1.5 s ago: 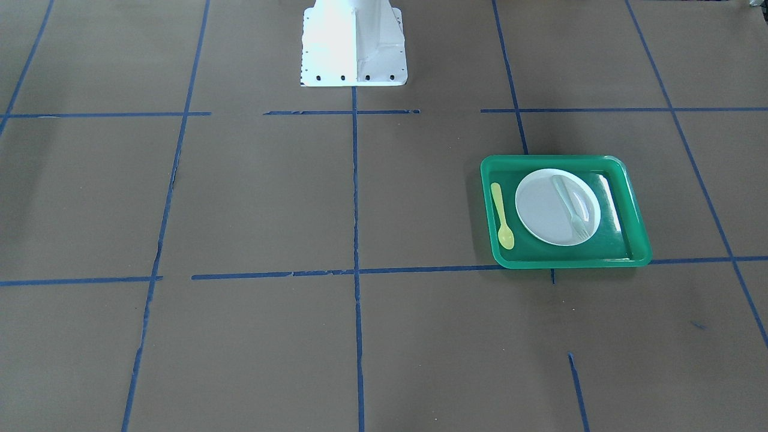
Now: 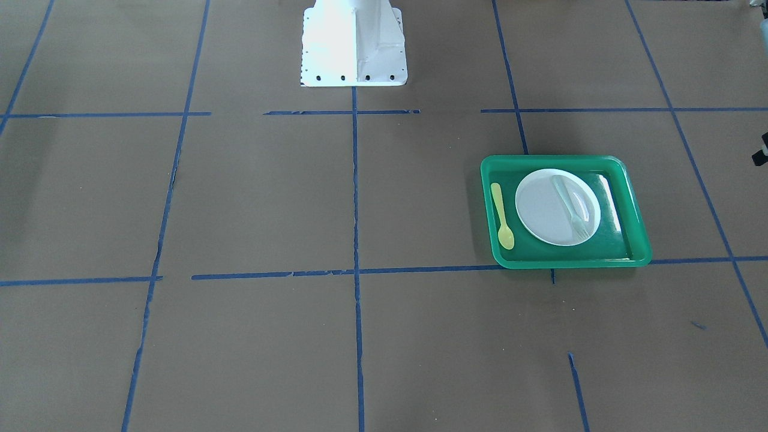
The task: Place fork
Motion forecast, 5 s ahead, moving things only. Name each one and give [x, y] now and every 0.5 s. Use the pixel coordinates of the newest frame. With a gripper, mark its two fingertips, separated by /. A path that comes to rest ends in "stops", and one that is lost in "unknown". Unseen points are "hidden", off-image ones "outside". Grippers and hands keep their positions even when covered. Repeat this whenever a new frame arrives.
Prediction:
pale green plastic fork: [571, 208] [571, 208] [571, 208] [571, 208] [571, 208] [572, 207] [572, 207] [574, 207] [591, 208] [608, 209] [625, 210]
robot's left gripper: outside/[758, 162] [683, 192]/[643, 193] [614, 206]/[577, 210] [596, 206]/[562, 210] [588, 205]/[559, 208] [583, 205]/[560, 207] [575, 206]/[566, 207] [572, 206]/[568, 206] [598, 206]/[594, 206] [621, 207]/[617, 207] [623, 210]/[619, 210]

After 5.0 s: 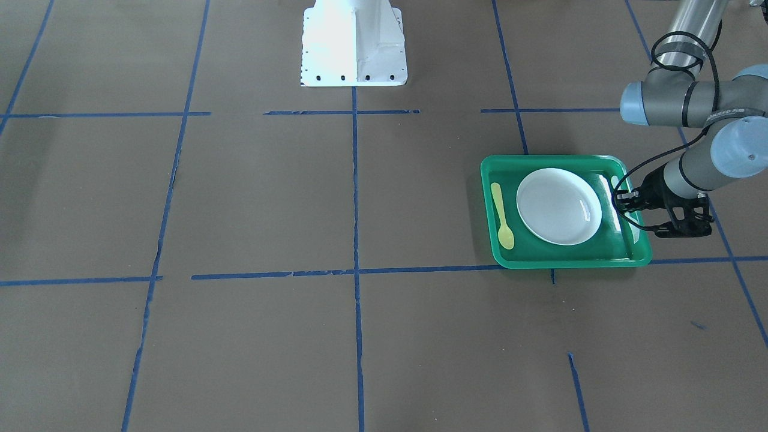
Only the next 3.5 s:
robot's left gripper: [623, 210]/[619, 210] [625, 211]/[613, 211] [660, 213]/[628, 213] outside/[749, 203] outside outside stops

